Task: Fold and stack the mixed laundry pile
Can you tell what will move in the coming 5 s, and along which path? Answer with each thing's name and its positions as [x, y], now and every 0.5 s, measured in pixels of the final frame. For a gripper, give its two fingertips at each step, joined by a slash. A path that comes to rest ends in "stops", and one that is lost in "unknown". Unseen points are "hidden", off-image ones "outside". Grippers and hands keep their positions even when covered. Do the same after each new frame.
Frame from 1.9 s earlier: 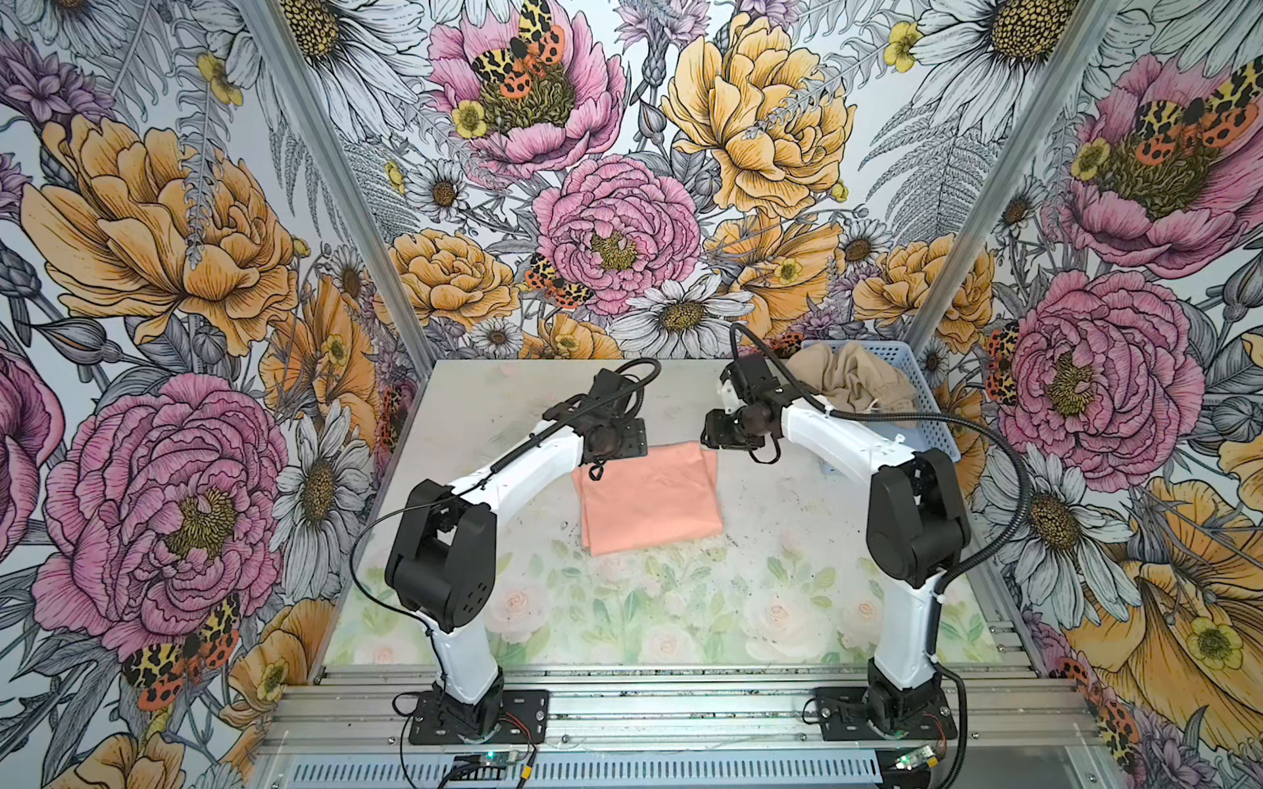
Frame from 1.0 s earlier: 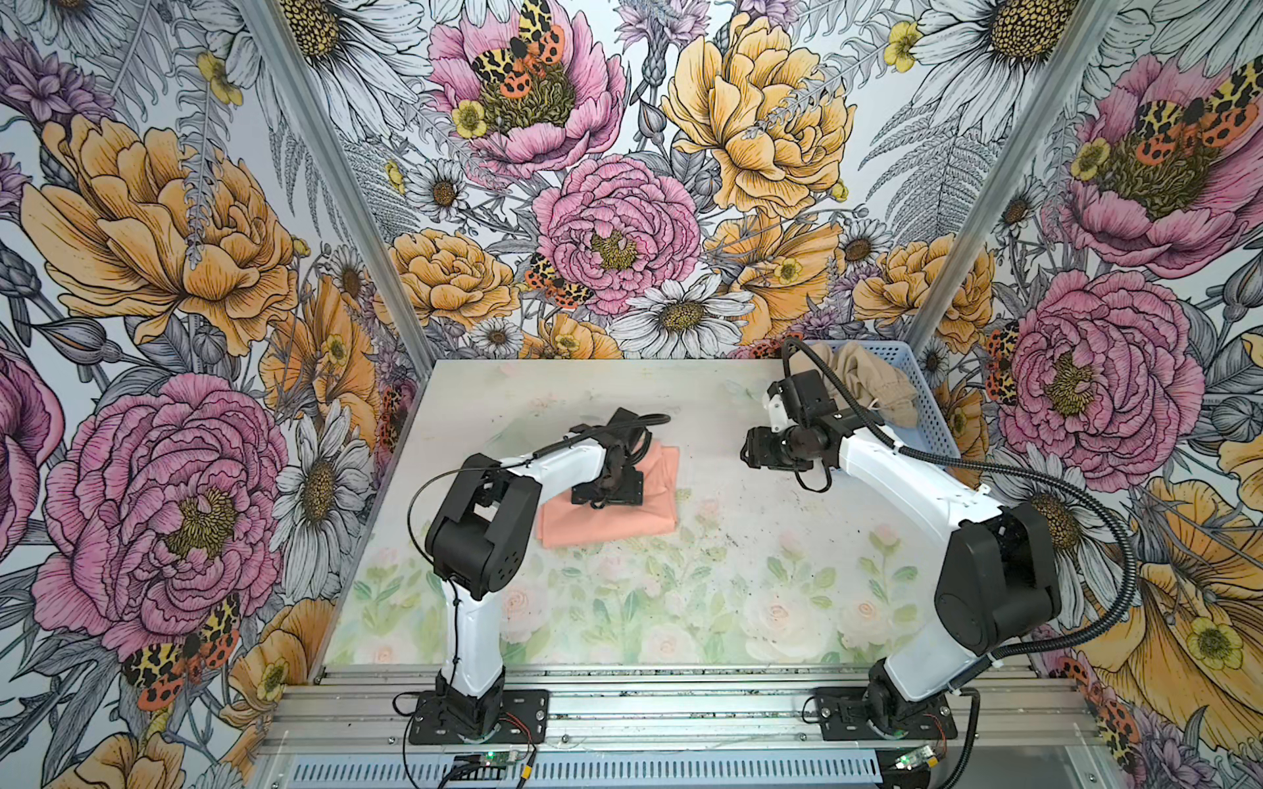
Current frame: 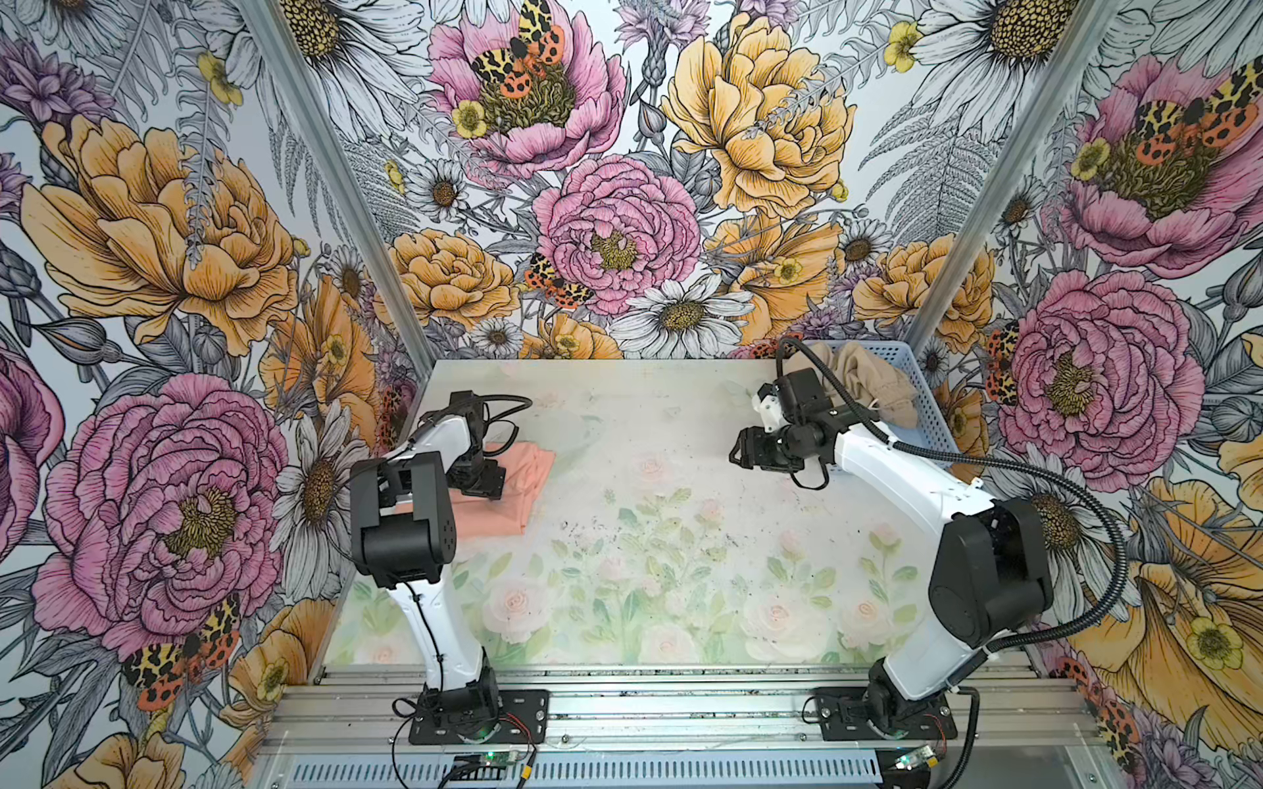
beige drawstring shorts: [855, 383] [852, 383] [846, 385] [846, 380] [845, 362] [735, 416] [671, 487] stops
robot's left gripper: [447, 494]/[492, 499] [459, 463]/[511, 463] [541, 463]/[590, 465] [551, 462]/[600, 463] [552, 440]/[603, 438] [519, 447]/[573, 440] [527, 466]/[580, 458] [650, 521]/[693, 539] [685, 521]/[686, 521] [675, 456]/[675, 456] [687, 412]/[687, 412]
robot's right gripper: [731, 458]/[757, 461] [778, 412]/[813, 420] [829, 393]/[862, 407] [849, 398]/[850, 398] [882, 259]/[883, 260] [779, 242]/[779, 242] [731, 391]/[749, 400] [762, 423]/[793, 432] [768, 456]/[799, 466] [747, 493]/[776, 499] [718, 486]/[746, 484]

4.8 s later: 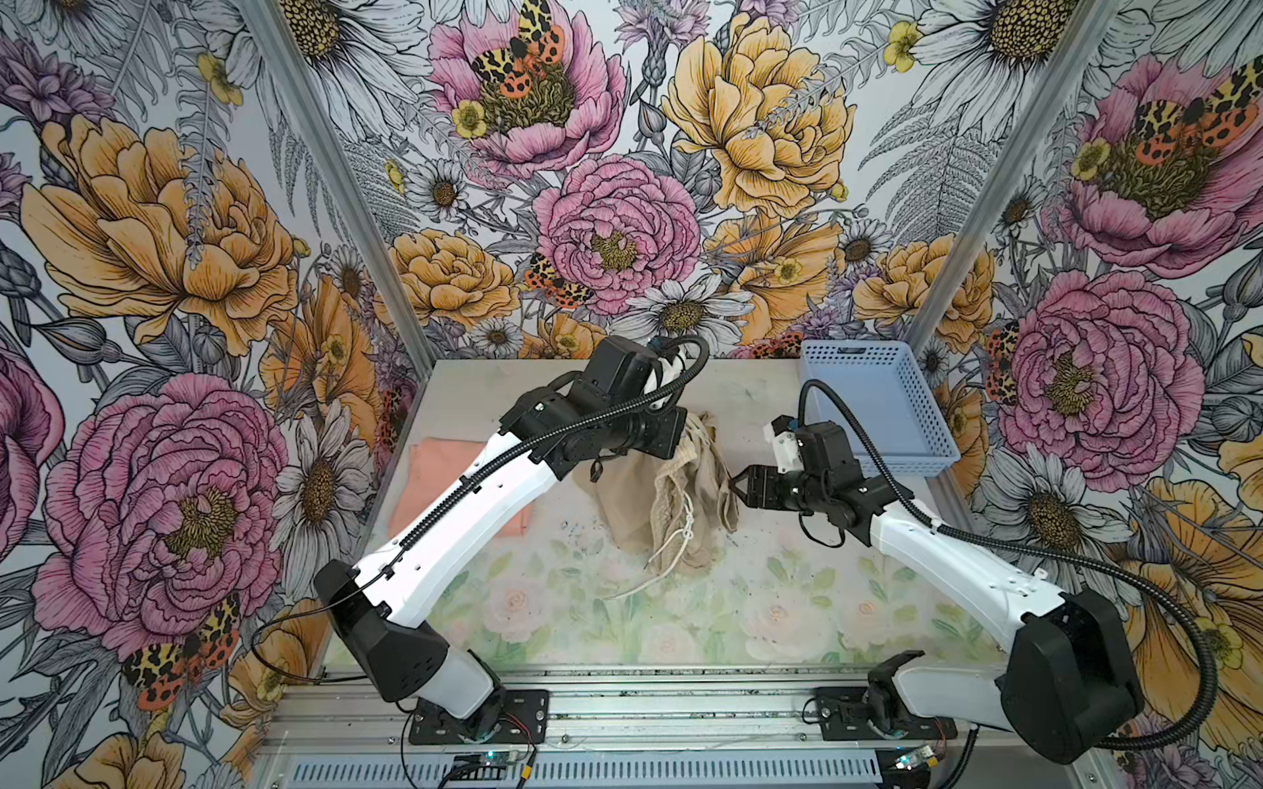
beige drawstring shorts: [665, 489] [664, 480] [662, 477] [656, 467] [678, 455] [676, 478] [674, 487] [677, 487] [675, 488] [666, 484] [663, 483]
robot's left gripper: [682, 427]/[682, 427] [687, 400]/[688, 400] [658, 387]/[659, 387] [612, 380]/[613, 380] [587, 360]/[588, 360] [570, 411]/[570, 411] [536, 418]/[569, 409] [589, 434]/[622, 433] [559, 446]/[585, 444] [540, 445]/[562, 443] [538, 437]/[572, 434]
robot's right gripper: [731, 484]/[758, 487] [718, 491]/[746, 486] [728, 501]/[758, 492] [763, 486]/[763, 486] [892, 409]/[892, 409] [781, 397]/[781, 397] [762, 384]/[783, 382] [767, 389]/[800, 386] [755, 404]/[785, 403] [754, 408]/[780, 410] [755, 414]/[783, 417]

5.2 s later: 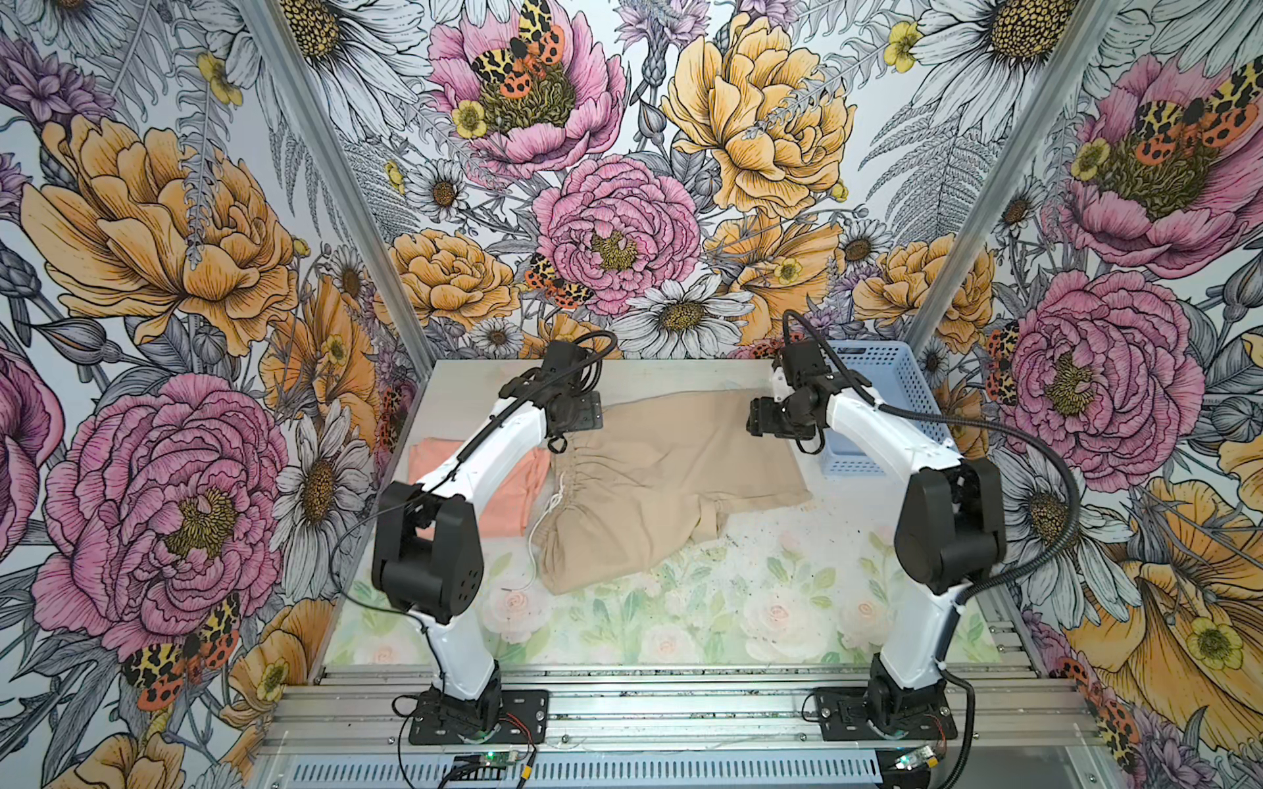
beige drawstring shorts: [663, 483] [663, 483] [665, 483] [676, 479] [681, 475] [681, 475] [684, 476] [701, 480] [685, 483] [684, 488] [688, 495]
robot's left gripper: [548, 419]/[591, 414] [538, 532]/[577, 523] [526, 545]/[561, 535] [526, 539]/[559, 532] [568, 547]/[598, 545] [584, 550]/[615, 548] [601, 535]/[602, 535] [595, 461]/[595, 461] [581, 453]/[582, 453] [583, 433]/[584, 433] [572, 447]/[572, 447]
robot's right gripper: [748, 427]/[780, 430] [682, 548]/[714, 543] [650, 565]/[684, 559] [688, 533]/[688, 533] [699, 525]/[699, 525] [704, 526]/[704, 526] [710, 524]/[711, 524] [713, 408]/[734, 409] [723, 524]/[754, 521] [730, 535]/[730, 535] [780, 428]/[803, 429]

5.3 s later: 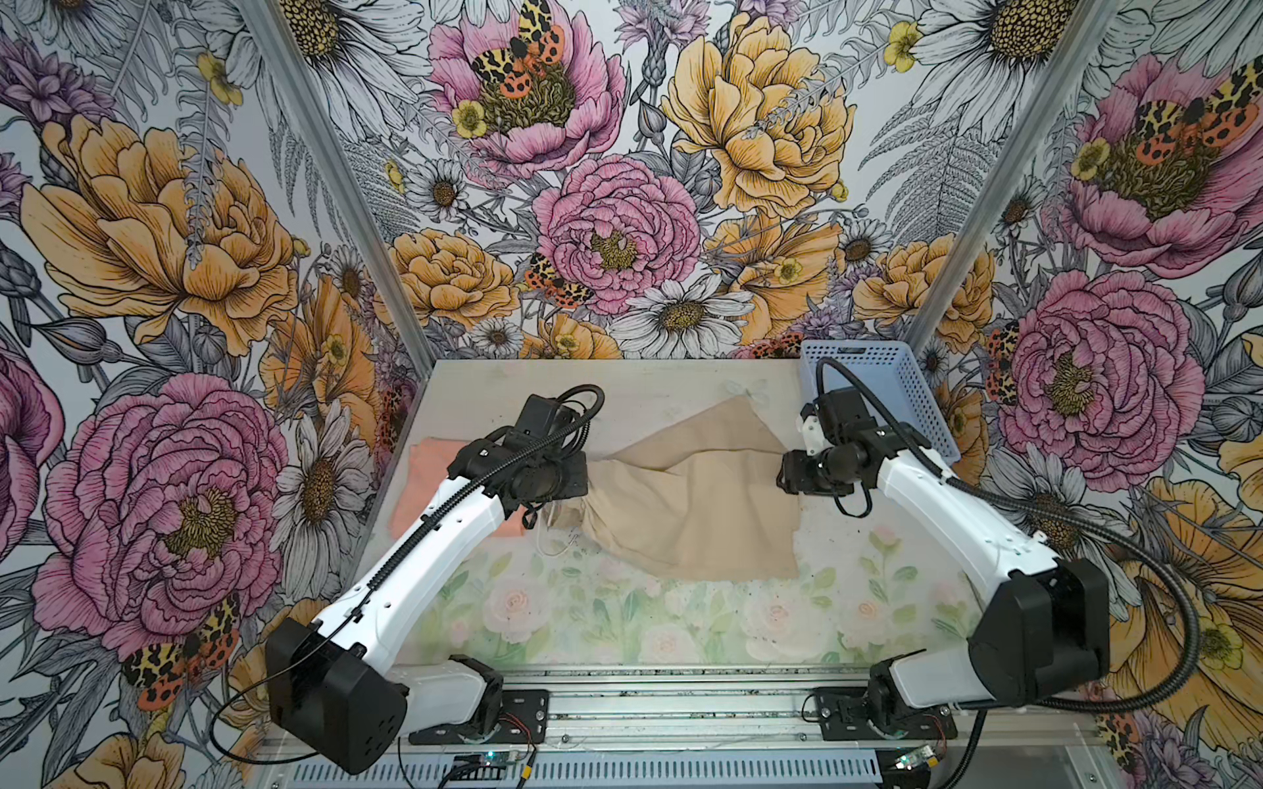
beige drawstring shorts: [691, 499] [691, 499] [691, 499] [689, 483] [718, 478] [765, 490] [745, 495] [732, 499] stops
robot's left gripper: [572, 478]/[573, 478] [571, 480]/[572, 480] [569, 480]/[570, 480] [557, 453]/[558, 453] [570, 470]/[570, 470] [618, 500]/[618, 500] [585, 556]/[585, 556] [584, 543]/[588, 542] [584, 549]/[593, 544] [581, 548]/[610, 545] [572, 531]/[599, 536]
robot's right gripper: [780, 481]/[807, 483] [788, 578]/[804, 583] [789, 570]/[789, 570] [826, 458]/[826, 458] [891, 436]/[892, 436] [974, 441]/[975, 441] [912, 424]/[913, 424] [843, 376]/[844, 376] [839, 372]/[839, 372] [792, 388]/[792, 388] [793, 383]/[793, 383]

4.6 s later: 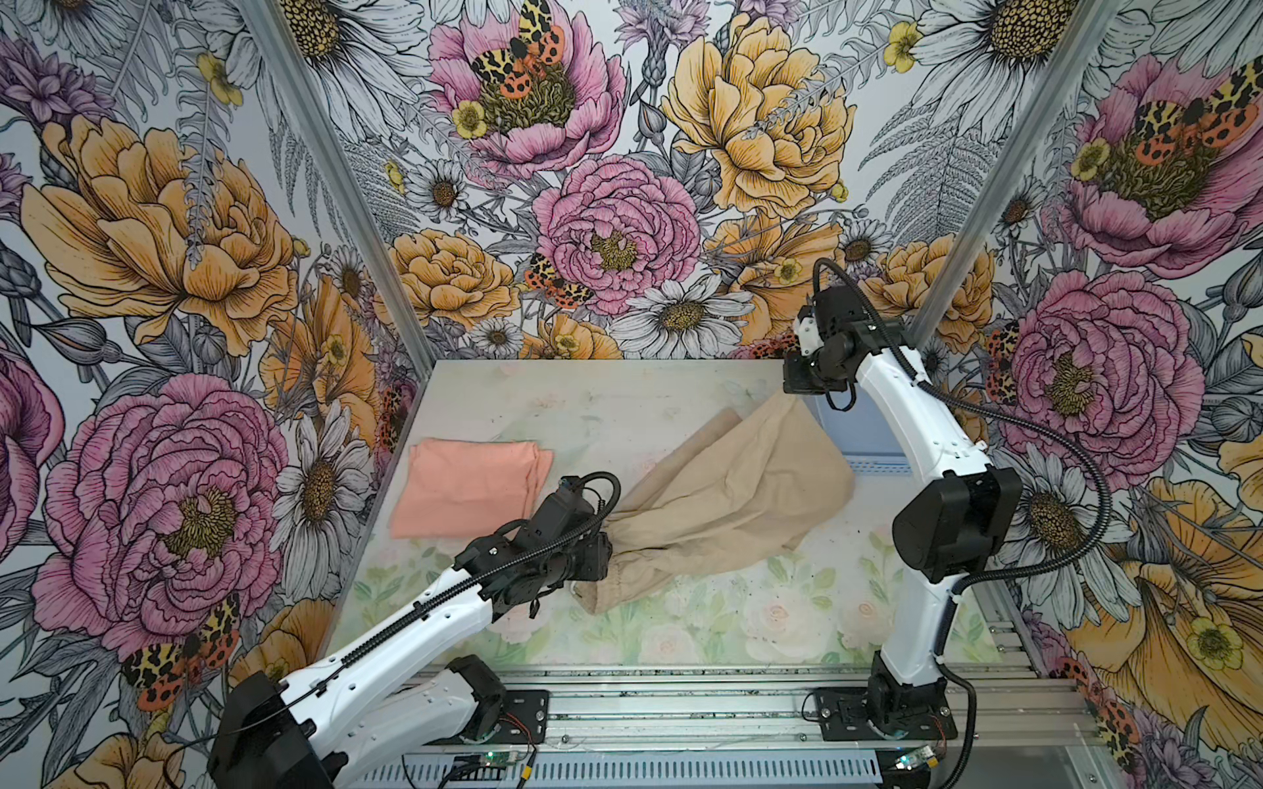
robot's left gripper: [582, 549]/[611, 549] [575, 528]/[601, 534] [596, 529]/[620, 538] [590, 533]/[615, 543] [590, 536]/[619, 549] [594, 533]/[623, 546] [597, 533]/[622, 545] [601, 542]/[614, 549] [602, 532]/[602, 532] [625, 538]/[625, 538] [646, 608]/[646, 609]
robot's right gripper: [792, 384]/[793, 384] [793, 383]/[793, 383] [794, 382]/[794, 382] [798, 381]/[799, 381] [805, 376]/[805, 376] [807, 375]/[807, 375] [809, 370]/[809, 370] [811, 371]/[811, 371] [812, 370]/[813, 370] [833, 374]/[833, 374] [874, 403]/[874, 403]

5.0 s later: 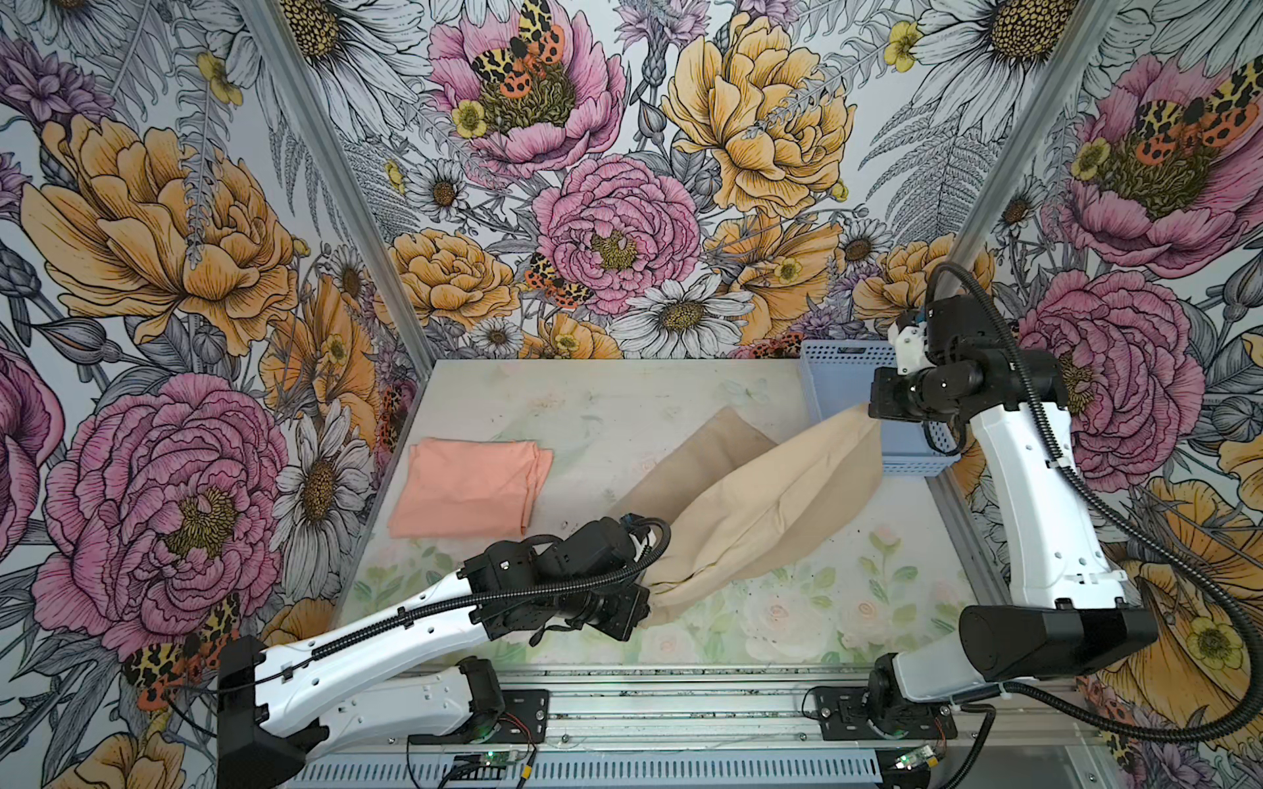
beige drawstring shorts: [748, 511] [724, 507] [710, 515] [707, 518] [703, 521] [705, 521] [701, 514] [697, 507] stops
robot's left gripper: [645, 612]/[645, 612] [608, 604]/[608, 604] [594, 594]/[594, 594] [588, 588]/[588, 588] [552, 574]/[583, 560] [596, 581]/[624, 575] [583, 566]/[603, 563] [559, 506]/[581, 507] [570, 522]/[601, 521] [564, 534]/[592, 532] [527, 522]/[570, 509]
robot's right gripper: [875, 402]/[875, 402] [778, 359]/[779, 359] [758, 379]/[759, 379] [750, 381]/[750, 381] [735, 385]/[756, 386] [766, 435]/[786, 434] [779, 501]/[796, 501] [793, 547]/[810, 549] [766, 506]/[782, 508] [772, 546]/[787, 548] [773, 555]/[788, 557]

